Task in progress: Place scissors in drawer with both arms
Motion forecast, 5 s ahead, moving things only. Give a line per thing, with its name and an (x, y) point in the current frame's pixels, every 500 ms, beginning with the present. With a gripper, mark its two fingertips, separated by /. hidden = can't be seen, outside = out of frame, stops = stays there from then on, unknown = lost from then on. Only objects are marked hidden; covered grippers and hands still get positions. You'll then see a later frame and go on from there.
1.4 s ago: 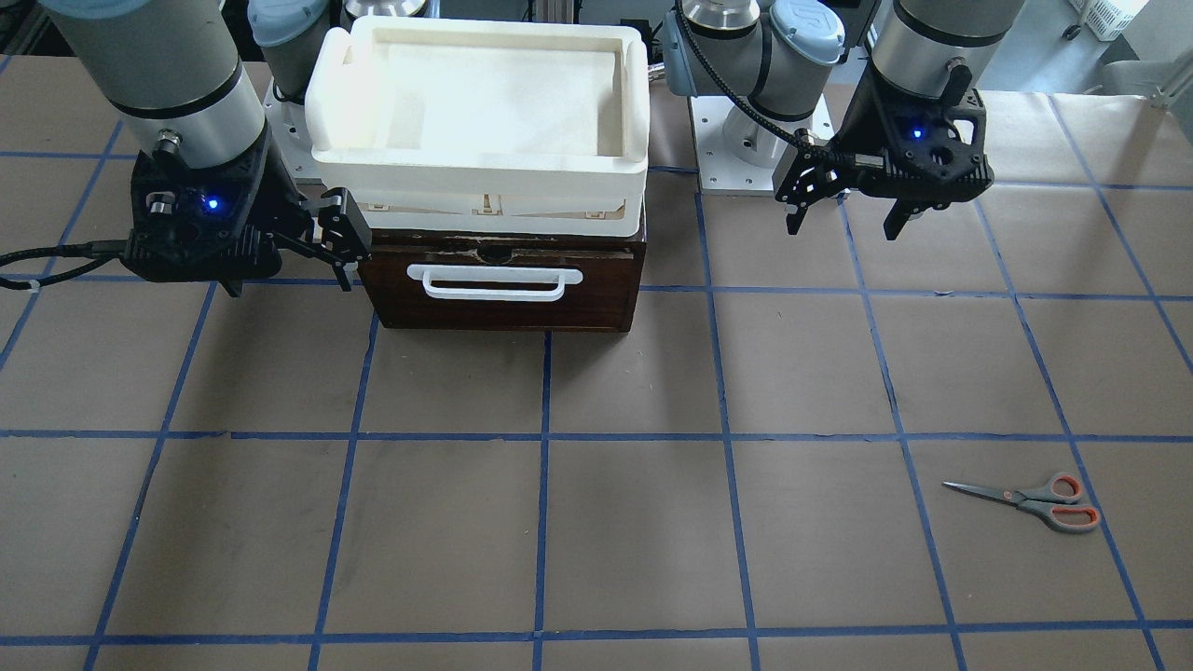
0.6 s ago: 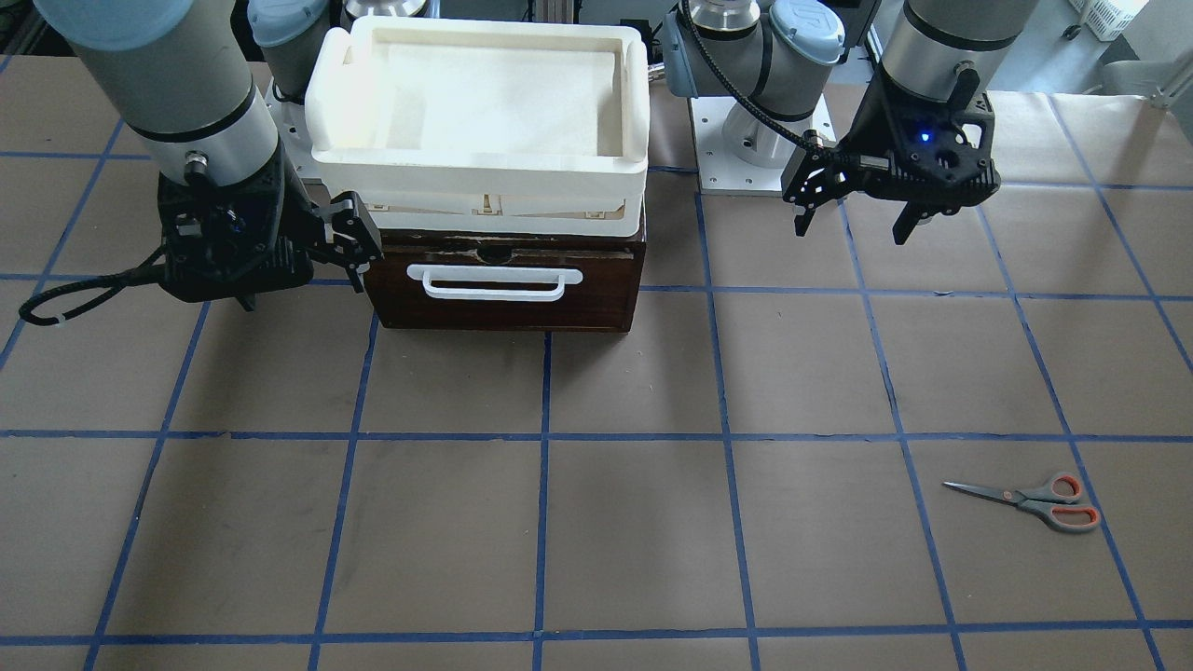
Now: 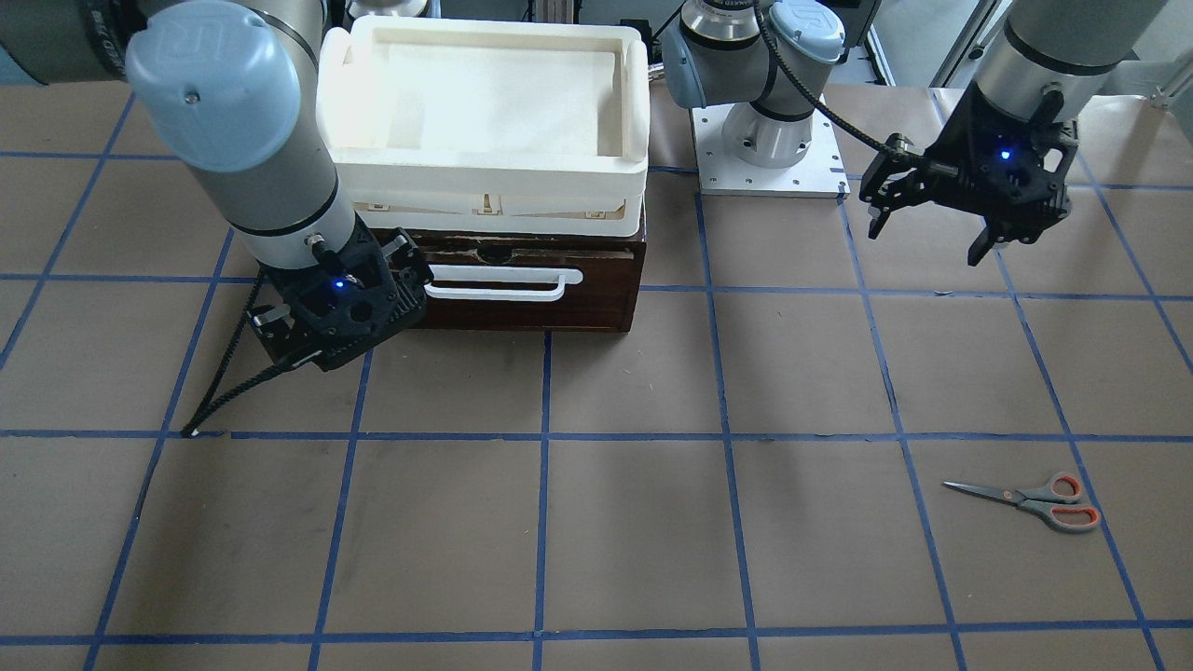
orange-handled scissors: (1036, 501) (1036, 501) (1036, 501) (1036, 501) (1036, 501) (1036, 501) (1036, 501) (1036, 501) (1036, 501) (1032, 496) (1028, 474)
robot's left gripper: (961, 260)/(872, 236) (1047, 301)/(970, 254) (1087, 368)/(1024, 311) (1087, 434)/(1036, 371) (1070, 484)/(1039, 418) (1043, 515)/(1026, 451) (1034, 530)/(1021, 467) (1025, 532)/(1014, 470) (1023, 532)/(1013, 476) (1020, 519)/(1016, 494) (1026, 517)/(1023, 494)
robot's right gripper: (407, 310)/(326, 357) (432, 313)/(371, 375) (458, 287)/(405, 350) (459, 286)/(419, 355) (463, 293)/(457, 368) (478, 291)/(483, 363) (491, 283)/(496, 354) (495, 281)/(499, 352) (495, 281)/(499, 352) (495, 287)/(500, 358) (498, 301)/(503, 372)

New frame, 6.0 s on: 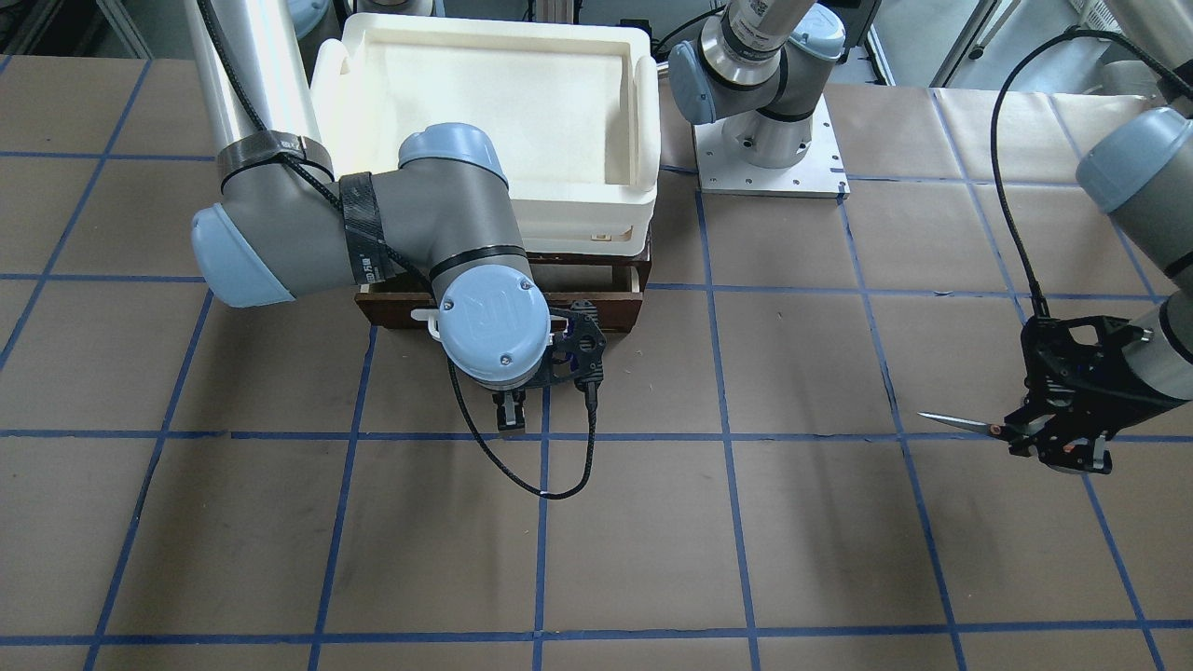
orange-handled scissors: (1020, 432) (1019, 430) (1018, 428) (1018, 425) (1016, 426) (1015, 426) (1014, 427) (1014, 428) (987, 427) (935, 424) (866, 409)
wooden drawer with white handle: (500, 265) (499, 274) (498, 283) (498, 292) (498, 304) (498, 316) (497, 324) stops
robot's left gripper: (1014, 451)/(1009, 426) (1009, 443)/(1004, 417) (1007, 443)/(1003, 417) (1007, 443)/(1003, 417) (1005, 443)/(1001, 418) (1003, 443)/(999, 418) (1002, 444)/(998, 419) (1001, 445)/(997, 419) (998, 445)/(994, 419) (957, 438)/(953, 412) (841, 425)/(840, 399)
robot's right gripper: (504, 333)/(510, 405) (503, 347)/(508, 419) (501, 364)/(505, 438) (499, 381)/(502, 457) (499, 403)/(503, 479) (503, 416)/(507, 493) (502, 423)/(505, 500) (500, 428)/(501, 507) (502, 419)/(495, 499) (451, 378)/(419, 462) (371, 244)/(304, 315)

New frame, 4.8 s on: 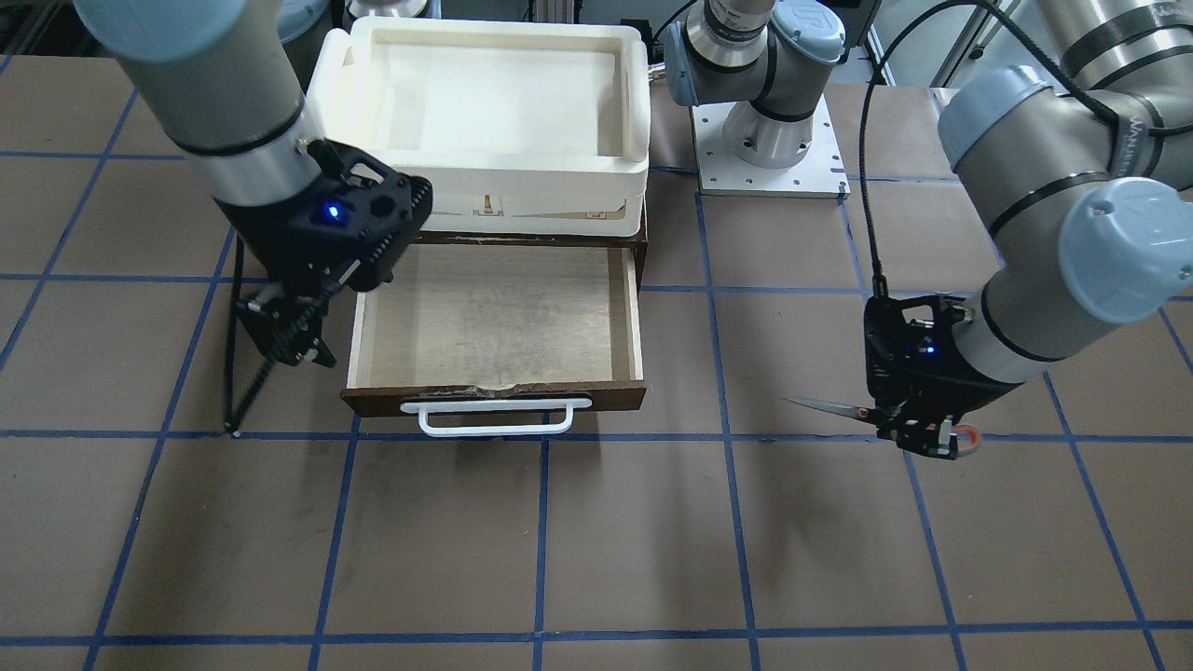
orange-handled scissors: (898, 421) (792, 382) (686, 342) (600, 311) (581, 309) (562, 308) (558, 319) (559, 335) stops
robot's left gripper: (882, 432)/(880, 405) (748, 396)/(749, 371) (637, 344)/(642, 320) (573, 314)/(580, 291) (549, 308)/(557, 286) (543, 316)/(550, 294) (541, 323)/(550, 291) (555, 326)/(560, 270) (661, 313)/(618, 261) (818, 284)/(728, 251) (896, 286)/(804, 270)
robot's right gripper: (385, 282)/(330, 360) (363, 185)/(274, 239) (350, 164)/(254, 209) (347, 156)/(241, 177) (344, 163)/(239, 164) (324, 166)/(217, 160) (330, 165)/(222, 160) (339, 156)/(231, 156) stops

